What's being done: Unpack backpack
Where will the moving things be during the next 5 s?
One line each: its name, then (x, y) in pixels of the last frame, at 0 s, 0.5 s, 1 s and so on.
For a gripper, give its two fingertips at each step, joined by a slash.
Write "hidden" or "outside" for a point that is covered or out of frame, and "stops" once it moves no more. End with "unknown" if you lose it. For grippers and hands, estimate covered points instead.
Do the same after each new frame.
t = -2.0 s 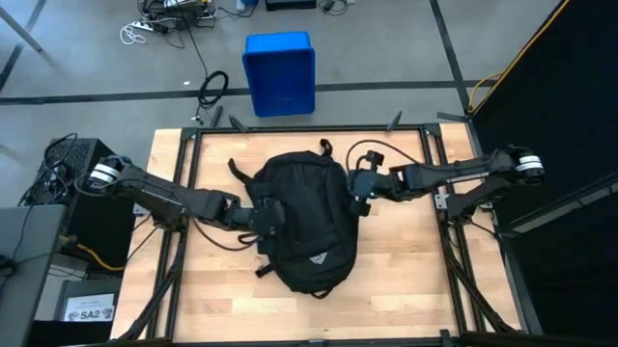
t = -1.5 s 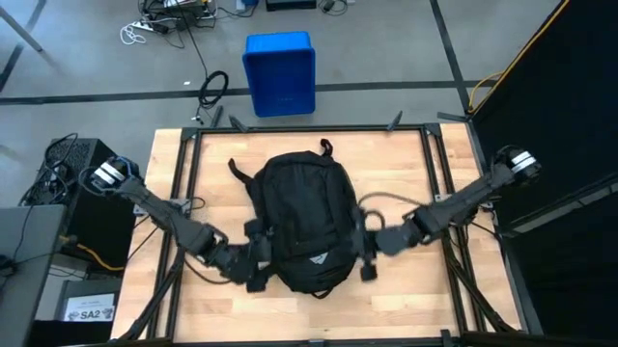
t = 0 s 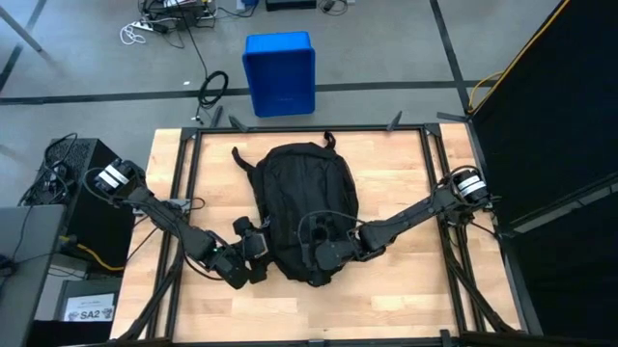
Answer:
black backpack: (306, 210) (308, 204) (311, 198) (312, 194) (310, 197) (307, 201) (306, 205) (306, 206) stops
robot's left gripper: (269, 232)/(277, 256) (280, 232)/(287, 256) (287, 226)/(294, 251) (272, 226)/(280, 251) (259, 222)/(269, 244) (260, 221)/(270, 243) (266, 223)/(274, 246) (267, 221)/(276, 244) (270, 227)/(275, 249) (268, 217)/(274, 231) (269, 219)/(273, 228)
robot's right gripper: (296, 258)/(296, 245) (298, 271)/(296, 254) (302, 247)/(302, 232) (299, 237)/(299, 236) (293, 238)/(293, 237) (289, 243)/(289, 243) (289, 244)/(289, 244) (292, 252)/(292, 252) (298, 261)/(298, 261) (299, 262)/(299, 262) (299, 250)/(299, 250)

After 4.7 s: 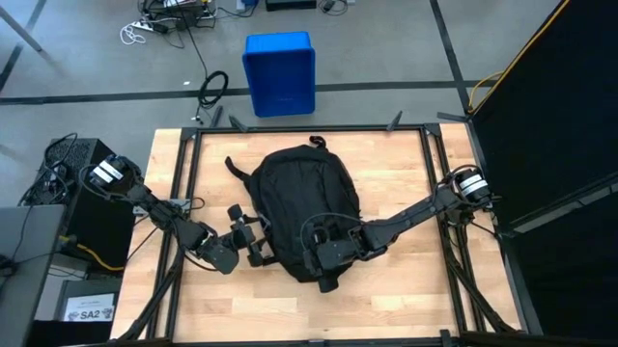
robot's left gripper: (268, 218)/(274, 231) (269, 221)/(272, 226) (266, 222)/(268, 226) (265, 233)/(267, 238) (271, 248)/(272, 253) (276, 253)/(277, 258) (278, 247)/(279, 252) (279, 234)/(281, 239) (283, 227)/(285, 231) (284, 229)/(286, 234) (284, 238)/(285, 242)
robot's right gripper: (299, 260)/(299, 260) (300, 245)/(300, 245) (306, 253)/(306, 253) (307, 254)/(307, 253) (307, 253)/(307, 253) (307, 253)/(307, 253) (312, 262)/(312, 262) stops

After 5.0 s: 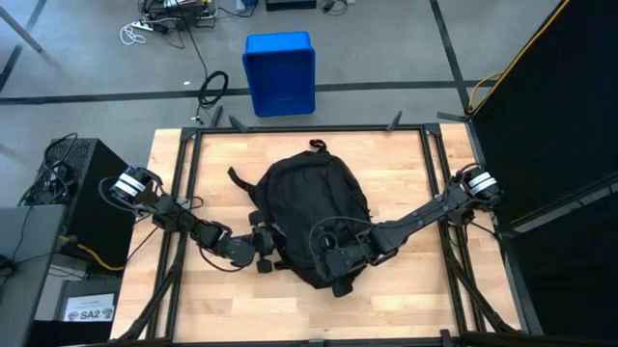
black backpack: (313, 217) (309, 224) (309, 221) (309, 220) (309, 219) (309, 219) (307, 218) (307, 217) (306, 214) (304, 211) (298, 207)
robot's left gripper: (284, 238)/(285, 242) (289, 250)/(288, 255) (294, 244)/(294, 249) (292, 243)/(292, 248) (288, 245)/(288, 251) (285, 238)/(285, 252) (285, 237)/(283, 251) (284, 241)/(281, 254) (281, 247)/(281, 247) (279, 241)/(279, 241) (281, 248)/(281, 248)
robot's right gripper: (313, 265)/(312, 264) (310, 261)/(310, 261) (310, 259)/(310, 259) (310, 260)/(310, 259) (310, 259)/(310, 259) (310, 260)/(310, 259) (310, 260)/(309, 259) (309, 260)/(309, 259) (309, 259)/(309, 258) (308, 244)/(308, 244) (308, 217)/(308, 216)

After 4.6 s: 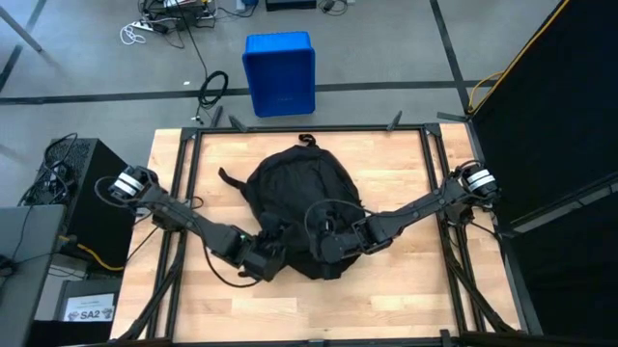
black backpack: (304, 210) (296, 207) (289, 203) (293, 199) (291, 196) (292, 196) stops
robot's left gripper: (280, 242)/(280, 242) (281, 248)/(281, 248) (281, 240)/(281, 240) (279, 231)/(279, 231) (271, 228)/(271, 228) (276, 230)/(276, 230) (287, 235)/(287, 235) (295, 237)/(295, 237) (294, 237)/(294, 237) (281, 238)/(281, 238) (280, 238)/(280, 240)
robot's right gripper: (308, 242)/(308, 242) (309, 214)/(309, 214) (311, 231)/(312, 228) (314, 220)/(316, 215) (320, 219)/(322, 214) (297, 254)/(298, 247) (288, 240)/(288, 232) (290, 239)/(290, 230) (292, 238)/(292, 238) stops

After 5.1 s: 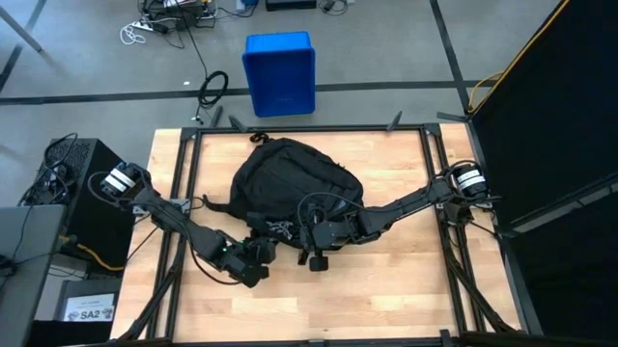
robot's left gripper: (279, 233)/(280, 237) (277, 232)/(278, 240) (278, 228)/(279, 236) (279, 227)/(281, 235) (281, 227)/(283, 234) (283, 226)/(285, 234) (284, 226)/(286, 234) (284, 227)/(286, 233) (293, 234)/(293, 234) (295, 240)/(295, 240) (296, 245)/(296, 245)

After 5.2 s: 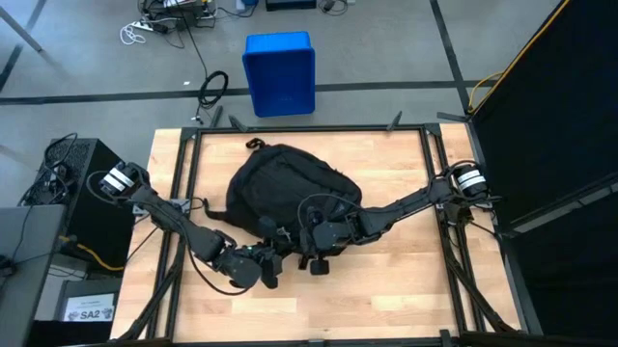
black backpack: (292, 199) (288, 203) (284, 209) (283, 211) (284, 208) (283, 208) (283, 208) (282, 210) (284, 212) stops
robot's left gripper: (298, 245)/(298, 245) (302, 246)/(302, 246) (303, 249)/(303, 249) (295, 256)/(295, 256) (286, 265)/(286, 265) (284, 269)/(284, 269) (285, 282)/(285, 282) (285, 283)/(285, 283) (285, 280)/(285, 280) (286, 275)/(286, 275) (282, 270)/(282, 270)
robot's right gripper: (294, 248)/(294, 238) (291, 248)/(291, 237) (290, 258)/(288, 248) (295, 258)/(293, 248) (292, 249)/(290, 240) (295, 254)/(292, 244) (291, 259)/(289, 250) (287, 267)/(285, 257) (291, 275)/(288, 266) (288, 269)/(286, 266) (299, 265)/(299, 265)

